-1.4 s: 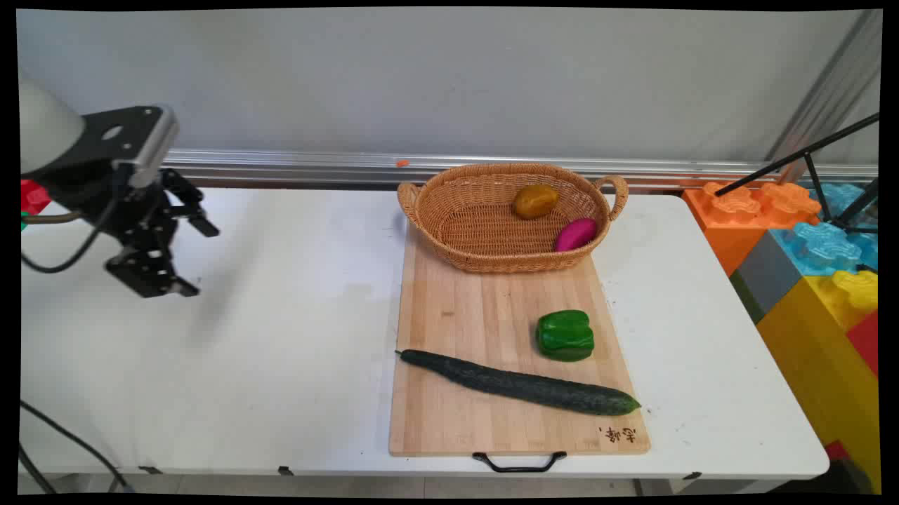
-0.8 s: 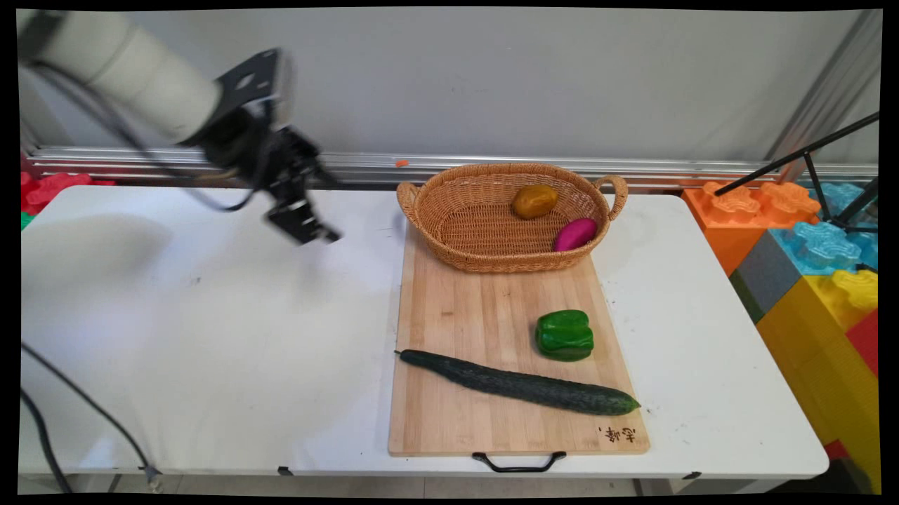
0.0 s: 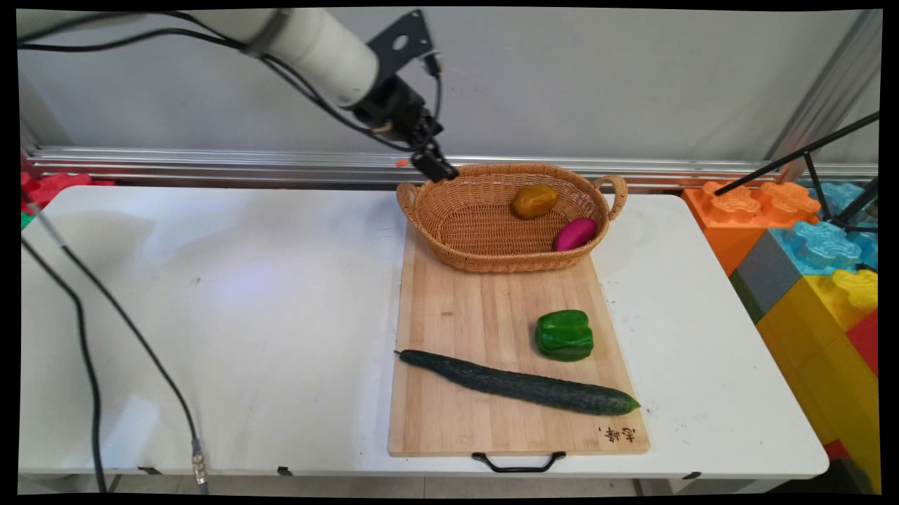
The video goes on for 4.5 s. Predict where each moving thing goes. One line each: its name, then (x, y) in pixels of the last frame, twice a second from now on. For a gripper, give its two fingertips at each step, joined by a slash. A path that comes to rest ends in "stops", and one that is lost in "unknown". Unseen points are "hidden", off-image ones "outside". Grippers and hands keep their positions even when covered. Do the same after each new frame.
yellow-brown potato: (534, 201) (534, 201) (534, 201) (534, 201) (537, 197) (533, 190) (520, 191) (487, 220) (464, 258) (455, 285)
black robot gripper: (454, 177)/(440, 132) (487, 191)/(472, 150) (518, 208)/(503, 170) (537, 217)/(523, 181) (539, 212)/(528, 182) (532, 206)/(523, 177) (516, 210)/(509, 176) (478, 240)/(475, 204) (454, 276)/(454, 241) (447, 302)/(447, 268)

